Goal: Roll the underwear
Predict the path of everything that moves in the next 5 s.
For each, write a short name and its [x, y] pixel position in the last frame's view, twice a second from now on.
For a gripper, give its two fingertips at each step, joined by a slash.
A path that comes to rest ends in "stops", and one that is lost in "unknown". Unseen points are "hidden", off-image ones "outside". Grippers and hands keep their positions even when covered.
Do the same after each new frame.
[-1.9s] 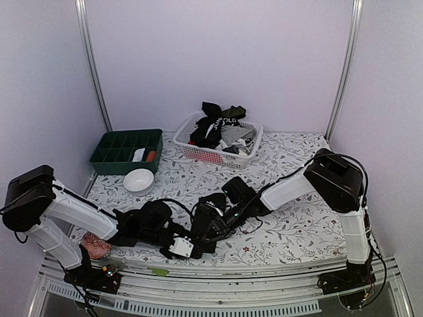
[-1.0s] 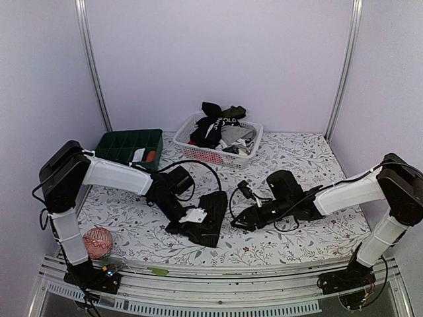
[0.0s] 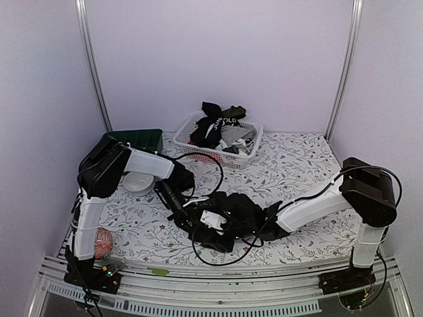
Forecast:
black striped underwear: [210, 219] [210, 220] [210, 221] [210, 221] [210, 221] [210, 221] [210, 222] [208, 227] [207, 229] [205, 232] [203, 236]
robot's left gripper: [198, 236]/[197, 237] [191, 212]/[188, 218] [181, 215]/[177, 232] [200, 229]/[195, 245] [204, 230]/[201, 237] [204, 234]/[202, 237] [204, 234]/[203, 236] [199, 240]/[198, 241] [197, 241]/[196, 242] [199, 236]/[193, 239] [168, 152]/[169, 172]
robot's right gripper: [202, 245]/[206, 232] [206, 239]/[207, 238] [211, 237]/[211, 237] [210, 236]/[211, 236] [210, 233]/[211, 234] [222, 206]/[230, 207] [235, 231]/[244, 221] [204, 242]/[210, 224] [201, 250]/[203, 239] [200, 246]/[200, 245] [204, 245]/[204, 245]

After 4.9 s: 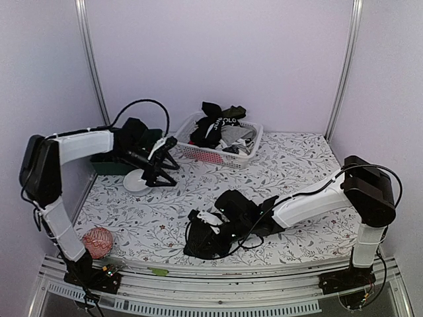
black striped underwear: [203, 237] [204, 234] [205, 234] [205, 233] [208, 231] [209, 228] [209, 226] [208, 227] [208, 228] [207, 228] [211, 228]
robot's left gripper: [180, 169]/[176, 185] [160, 161]/[164, 184] [185, 233]/[178, 257] [200, 235]/[195, 252] [205, 241]/[204, 242] [207, 239]/[207, 240] [206, 228]/[205, 229] [205, 227]/[205, 227] [203, 227]/[203, 228] [201, 219]/[199, 221] [179, 189]/[177, 200]
robot's right gripper: [201, 249]/[202, 248] [206, 241]/[206, 241] [207, 240]/[207, 241] [206, 240]/[207, 240] [210, 236]/[211, 237] [231, 221]/[236, 223] [224, 238]/[231, 227] [207, 232]/[213, 215] [204, 237]/[207, 225] [205, 232]/[206, 231] [212, 227]/[212, 226]

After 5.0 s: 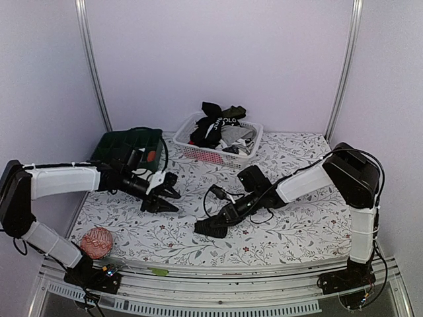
robot's left gripper: [181, 198]/[178, 210] [204, 218]/[200, 231] [206, 223]/[205, 226] [209, 223]/[207, 227] [208, 223]/[207, 225] [206, 223]/[205, 225] [206, 222]/[205, 224] [190, 195]/[187, 208] [185, 176]/[185, 202] [202, 222]/[197, 241] [209, 225]/[205, 241]
robot's right gripper: [213, 225]/[214, 225] [214, 222]/[215, 223] [215, 219]/[218, 219] [234, 206]/[244, 196] [216, 225]/[224, 209] [212, 225]/[215, 213] [217, 230]/[220, 220] [217, 227]/[218, 225] [215, 230]/[216, 230] [214, 233]/[215, 233] [214, 233]/[215, 233]

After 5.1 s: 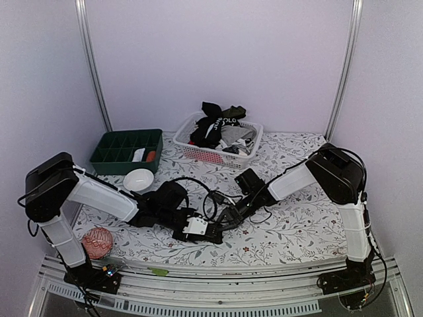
black striped underwear: [207, 232] [205, 225] [182, 180] [123, 122] [108, 144] [122, 153] [122, 153] [119, 154] stops
robot's left gripper: [208, 227]/[205, 238] [205, 230]/[201, 239] [184, 165]/[185, 171] [113, 121]/[118, 124] [102, 140]/[107, 143] [117, 144]/[122, 148] [122, 148]/[127, 150] [121, 149]/[126, 150] [117, 151]/[122, 152] [124, 151]/[128, 153] [124, 161]/[128, 162]
robot's right gripper: [215, 233]/[215, 234] [223, 227]/[226, 228] [228, 201]/[237, 202] [229, 195]/[243, 196] [232, 196]/[248, 198] stops

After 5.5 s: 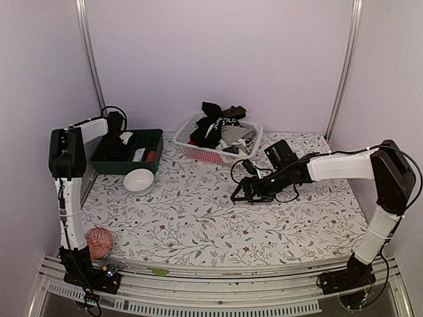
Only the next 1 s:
robot's left gripper: [123, 160]/[130, 162] [114, 140]/[131, 146] [109, 85]/[127, 92]
robot's right gripper: [232, 198]/[248, 200] [229, 191]/[245, 192] [243, 145]/[263, 145]

